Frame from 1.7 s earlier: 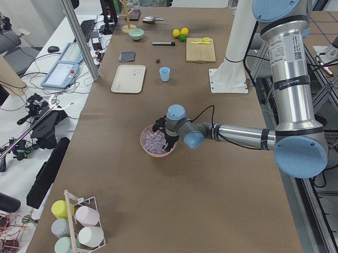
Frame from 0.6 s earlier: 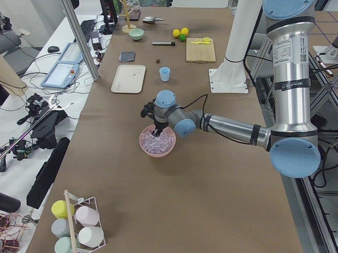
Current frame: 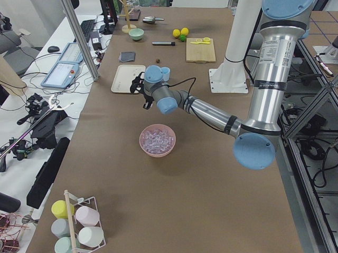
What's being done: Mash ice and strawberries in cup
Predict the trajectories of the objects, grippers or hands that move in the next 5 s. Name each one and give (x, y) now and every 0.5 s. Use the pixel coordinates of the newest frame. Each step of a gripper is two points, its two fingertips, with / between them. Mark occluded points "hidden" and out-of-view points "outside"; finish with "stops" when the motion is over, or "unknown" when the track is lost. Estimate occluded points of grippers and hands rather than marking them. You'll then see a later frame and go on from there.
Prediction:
clear ice cube: (146, 108) (152, 94) (159, 80) (165, 69) (167, 69) hidden hidden hidden hidden hidden hidden
robot's left gripper: (149, 108)/(150, 105) (153, 87)/(154, 84) (159, 74)/(160, 71) (164, 67)/(165, 64) (166, 67)/(166, 64) (166, 70)/(167, 61) (164, 77)/(167, 67) (159, 89)/(164, 80) (150, 121)/(158, 110) (154, 166)/(160, 150) (162, 187)/(167, 168)
robot's right gripper: (171, 7)/(171, 4) (171, 7)/(171, 4) (171, 7)/(171, 4) (171, 8)/(171, 4) (172, 8)/(172, 5) (171, 8)/(172, 5) (169, 10)/(169, 6) (163, 16)/(163, 12) (158, 28)/(159, 23) (159, 37)/(160, 32) (159, 47)/(160, 41)

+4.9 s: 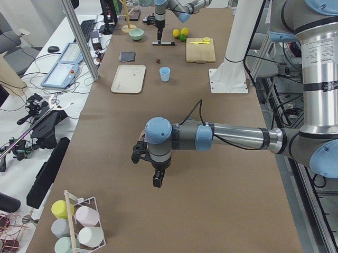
red strawberry: (158, 61) (158, 61) (158, 61) (158, 61) (158, 61) (159, 60) (160, 61) (164, 63) (167, 65) hidden hidden
robot's left gripper: (159, 183)/(165, 165) (165, 191)/(170, 172) stops
robot's right gripper: (159, 44)/(161, 38) (156, 56)/(158, 49) (155, 63)/(156, 56) (156, 64)/(157, 58) (156, 63)/(157, 60) (155, 59)/(155, 57) (160, 65)/(160, 63) (164, 68)/(163, 66) (166, 67)/(166, 62) (161, 54)/(162, 49) (159, 41)/(160, 35)

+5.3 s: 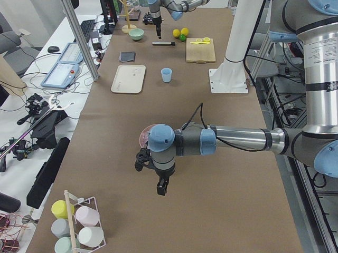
steel muddler with black tip: (164, 44) (164, 44) (164, 44) (164, 44) (164, 44) (163, 44) (162, 43) (161, 43) (161, 43) (161, 45) (161, 51)
robot's left gripper: (164, 192)/(170, 172) (166, 194)/(172, 175) (167, 194)/(172, 175) (167, 195)/(172, 175) (167, 195)/(172, 175) (167, 195)/(172, 176) (167, 195)/(173, 176) (169, 198)/(174, 179) (171, 200)/(175, 180) (173, 204)/(177, 183) (177, 207)/(179, 186)
robot's right gripper: (160, 39)/(160, 33) (156, 41)/(157, 34) (156, 43)/(157, 37) (157, 45)/(158, 41) (158, 47)/(159, 43) (158, 47)/(159, 45) (156, 45)/(157, 43) (154, 41)/(154, 39) (154, 39)/(153, 38) (157, 43)/(155, 42) (160, 45)/(157, 44)

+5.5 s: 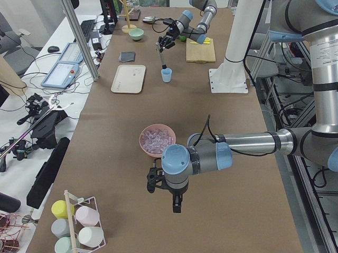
steel muddler with black tip: (162, 57) (163, 58) (165, 58) (165, 60) (165, 62) (164, 64) (164, 56) (164, 49) (168, 43) (172, 37) (174, 34)
robot's right gripper: (159, 52)/(156, 51) (164, 59)/(161, 58) (164, 58)/(161, 56) (163, 48)/(160, 47) (160, 56)/(157, 55) (159, 59)/(157, 58) (157, 53)/(155, 52) (158, 45)/(156, 44) (160, 43)/(159, 43) (164, 34)/(165, 33) (167, 37)/(168, 36)

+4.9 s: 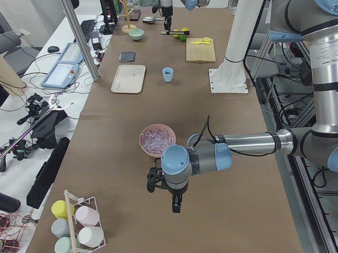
steel muddler with black tip: (175, 33) (171, 38) (167, 43) (166, 44) stops
robot's right gripper: (168, 35)/(168, 34) (165, 43)/(165, 41) (162, 46)/(162, 45) (160, 45)/(160, 44) (159, 45)/(159, 42) (158, 45)/(158, 39) (155, 38)/(155, 32) (164, 21)/(163, 16) (174, 8)/(173, 3) (180, 2)/outside (180, 2)/outside

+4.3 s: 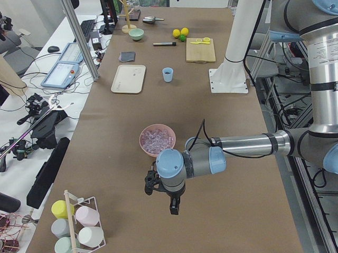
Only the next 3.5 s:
robot's left gripper: (176, 209)/(179, 188) (174, 208)/(177, 187) (169, 202)/(170, 181) (167, 199)/(167, 178) stops

